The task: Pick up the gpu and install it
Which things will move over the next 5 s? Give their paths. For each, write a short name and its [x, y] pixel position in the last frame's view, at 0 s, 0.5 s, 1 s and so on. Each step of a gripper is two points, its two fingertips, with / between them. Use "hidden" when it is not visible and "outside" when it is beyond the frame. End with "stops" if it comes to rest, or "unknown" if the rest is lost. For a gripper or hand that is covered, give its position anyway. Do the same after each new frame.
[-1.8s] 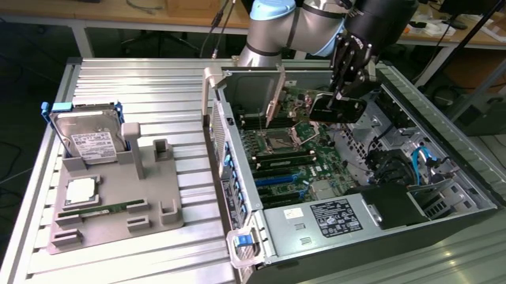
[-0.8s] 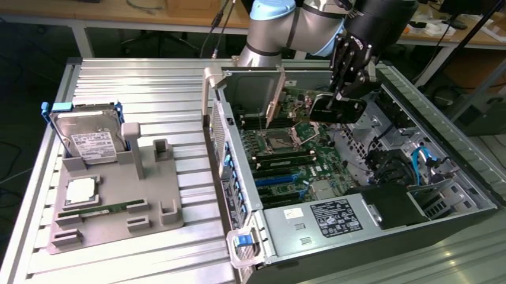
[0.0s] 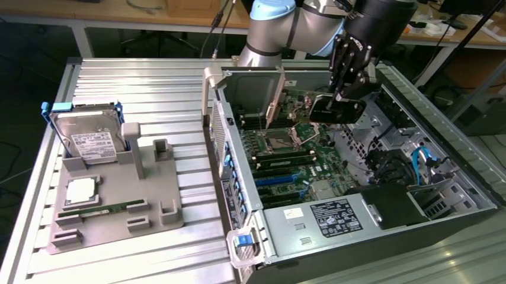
graphics card: [318, 105] [318, 105] [318, 105] [318, 106] [318, 106] [318, 107] [317, 109] [316, 114] [315, 120] [312, 126] [309, 132]
gripper: [330, 100]/[332, 107] [330, 101]/[332, 107] [330, 101]/[332, 107] [329, 101]/[332, 108] [329, 101]/[332, 108] [329, 102]/[332, 108] [329, 102]/[332, 109] [326, 107]/[330, 114] [325, 113]/[329, 119] [322, 119]/[327, 126] [319, 124]/[323, 131]

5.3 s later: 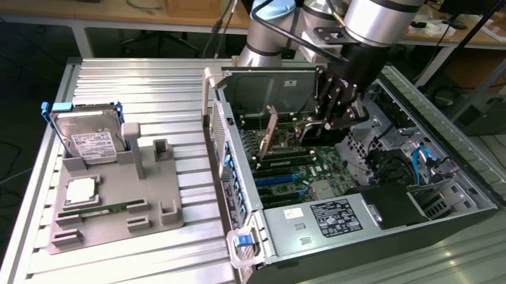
graphics card: [308, 135] [304, 139] [301, 142] [299, 145] [297, 147] [296, 150] [294, 152] [292, 154] [289, 156] stops
gripper: [317, 126]/[321, 133] [313, 130]/[317, 137] [311, 134]/[314, 141] [309, 137]/[312, 144] [308, 137]/[312, 144] [307, 139]/[311, 146] [304, 142]/[308, 149] [300, 146]/[304, 153] [297, 150]/[300, 157] stops

